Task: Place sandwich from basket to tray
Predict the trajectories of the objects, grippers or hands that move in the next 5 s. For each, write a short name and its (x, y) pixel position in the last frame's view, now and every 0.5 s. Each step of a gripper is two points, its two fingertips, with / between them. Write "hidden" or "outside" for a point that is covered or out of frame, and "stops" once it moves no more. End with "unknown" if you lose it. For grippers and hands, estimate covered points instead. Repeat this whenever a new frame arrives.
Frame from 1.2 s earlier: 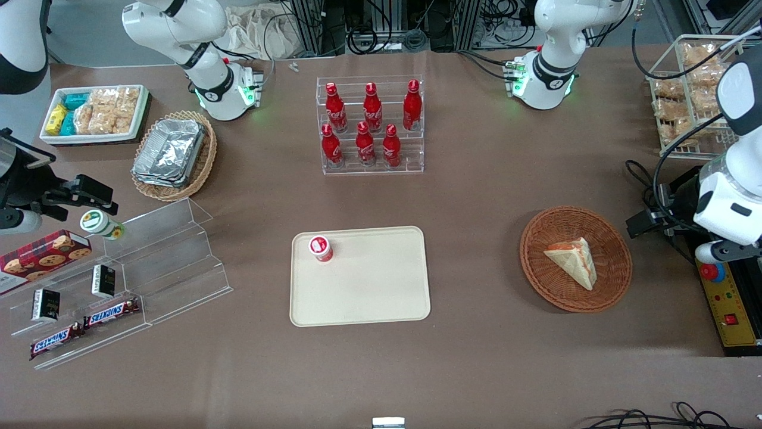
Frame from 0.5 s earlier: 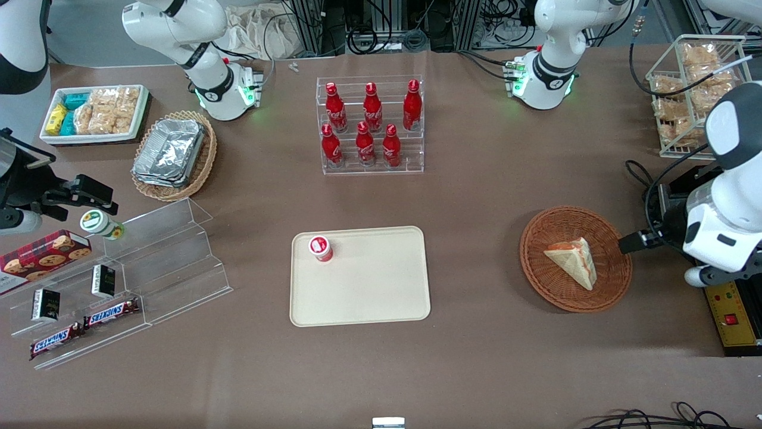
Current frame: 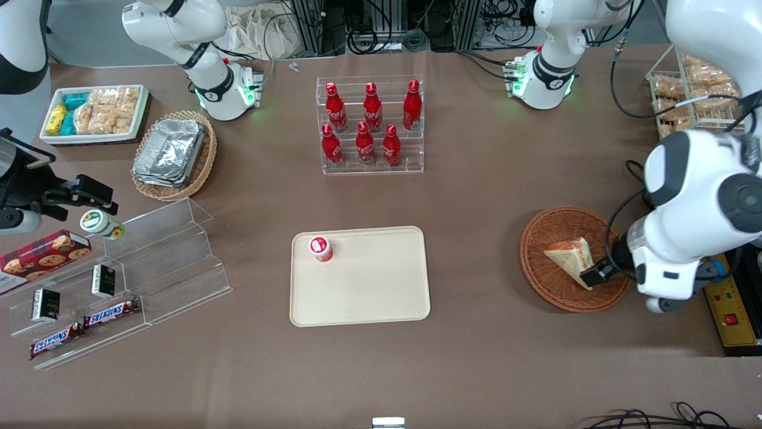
triangular sandwich: (574, 261) (574, 261) (574, 261) (574, 261) (574, 261) (575, 261) (592, 266) (589, 266) (485, 257) (424, 263) (410, 261)
gripper: (585, 280)/(615, 256) (574, 279)/(600, 255) (576, 274)/(600, 250) (573, 268)/(596, 244) (565, 263)/(586, 239) (571, 265)/(581, 250) (591, 265)/(596, 257) (586, 264)/(591, 257) (471, 246)/(479, 243) (412, 251)/(419, 250) (406, 251)/(413, 250)

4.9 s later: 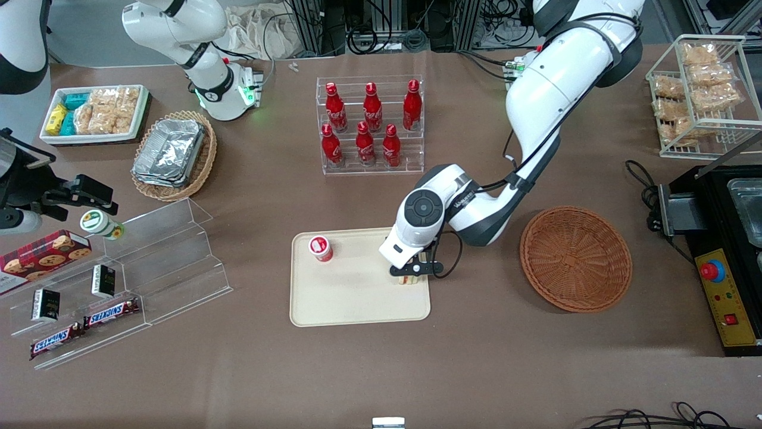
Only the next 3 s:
gripper: (405, 250)/(412, 250) (402, 255)/(419, 253) (427, 282)/(462, 270) (516, 267)/(553, 247) (577, 230)/(621, 221) (613, 216)/(659, 211) (622, 218)/(668, 212)

